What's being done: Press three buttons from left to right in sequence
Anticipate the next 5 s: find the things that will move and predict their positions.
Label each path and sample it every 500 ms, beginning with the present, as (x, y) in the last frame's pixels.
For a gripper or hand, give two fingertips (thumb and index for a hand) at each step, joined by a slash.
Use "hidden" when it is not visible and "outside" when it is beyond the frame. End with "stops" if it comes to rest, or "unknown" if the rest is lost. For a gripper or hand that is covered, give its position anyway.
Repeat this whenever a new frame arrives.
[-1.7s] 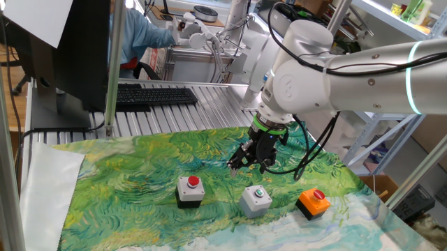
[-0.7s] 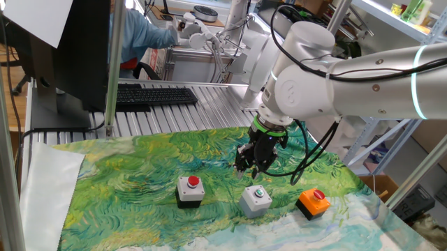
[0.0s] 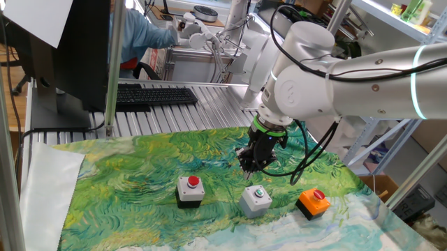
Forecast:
gripper: (245, 178)/(245, 178) (245, 178)/(245, 178) (245, 178)/(245, 178) (245, 178)/(245, 178) (245, 178)/(245, 178) (245, 178)/(245, 178) (245, 178)/(245, 178) (252, 176)/(252, 176) (261, 178)/(261, 178) stops

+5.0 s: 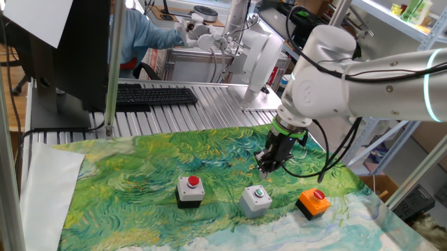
operator's hand: (191, 30)/(190, 27) (191, 30)/(190, 27) (191, 30)/(189, 27) (188, 28)/(186, 25) (179, 26)/(177, 22) (173, 26)/(171, 22) (170, 27)/(169, 23) (168, 27)/(167, 24) (169, 27)/(167, 23) (171, 27)/(169, 24) (176, 29)/(175, 25)
gripper: (262, 178)/(262, 178) (261, 178)/(261, 178) (261, 178)/(261, 178) (261, 178)/(261, 178) (261, 178)/(261, 178) (262, 178)/(262, 178) (262, 178)/(262, 178) (261, 177)/(261, 177) (262, 178)/(262, 178) (264, 178)/(264, 178) (272, 177)/(272, 177)

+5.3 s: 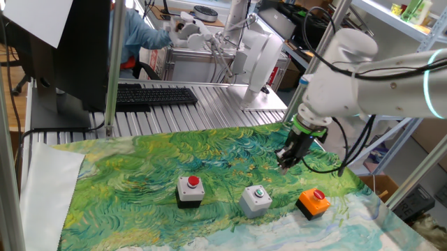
operator's hand: (181, 29)/(180, 26) (184, 31)/(182, 28) (185, 30)/(184, 26) (186, 29)/(185, 26) (189, 28)/(188, 25) stops
gripper: (280, 173)/(280, 173) (287, 178)/(287, 178) (290, 174)/(290, 174) (290, 173)/(290, 173) (291, 168)/(291, 168) (294, 162)/(294, 162) stops

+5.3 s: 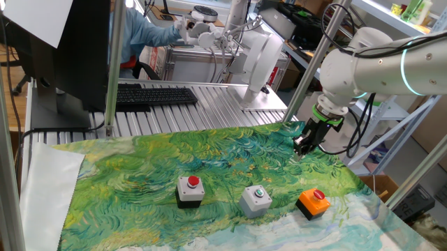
operator's hand: (191, 27)/(190, 24) (184, 27)/(183, 23) (175, 28)/(174, 25) (172, 29)/(171, 26) (172, 29)/(170, 26) (172, 29)/(171, 26) (174, 30)/(173, 26) (178, 33)/(177, 29) (182, 34)/(180, 31) stops
gripper: (294, 159)/(294, 159) (295, 159)/(295, 159) (294, 159)/(294, 159) (295, 159)/(295, 159) (294, 159)/(294, 159) (295, 159)/(295, 159) (299, 159)/(299, 159) (304, 166)/(304, 166) (310, 169)/(310, 169) stops

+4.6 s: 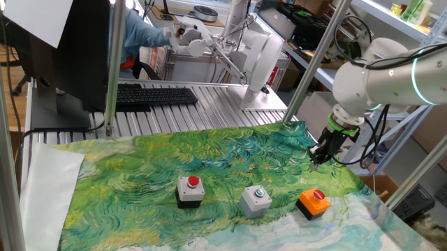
operator's hand: (182, 34)/(180, 31) (182, 34)/(180, 31) (182, 34)/(180, 31) (181, 34)/(179, 31) (175, 30)/(173, 26) (170, 25)/(169, 22) (168, 22)/(167, 18) (167, 19)/(166, 15) stops

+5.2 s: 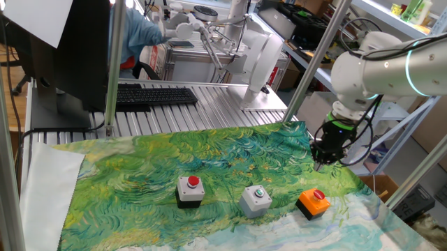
operator's hand: (168, 17)/(167, 14) (177, 22)/(175, 19) (179, 25)/(178, 22) (179, 28)/(177, 24) (178, 30)/(176, 27) (176, 32)/(175, 28) (175, 33)/(174, 30) (174, 34)/(172, 31) stops
gripper: (315, 170)/(315, 170) (327, 177)/(327, 177) (330, 179)/(330, 179) (329, 184)/(329, 184) (326, 188)/(326, 188) (322, 190)/(322, 190) (318, 191)/(318, 191) stops

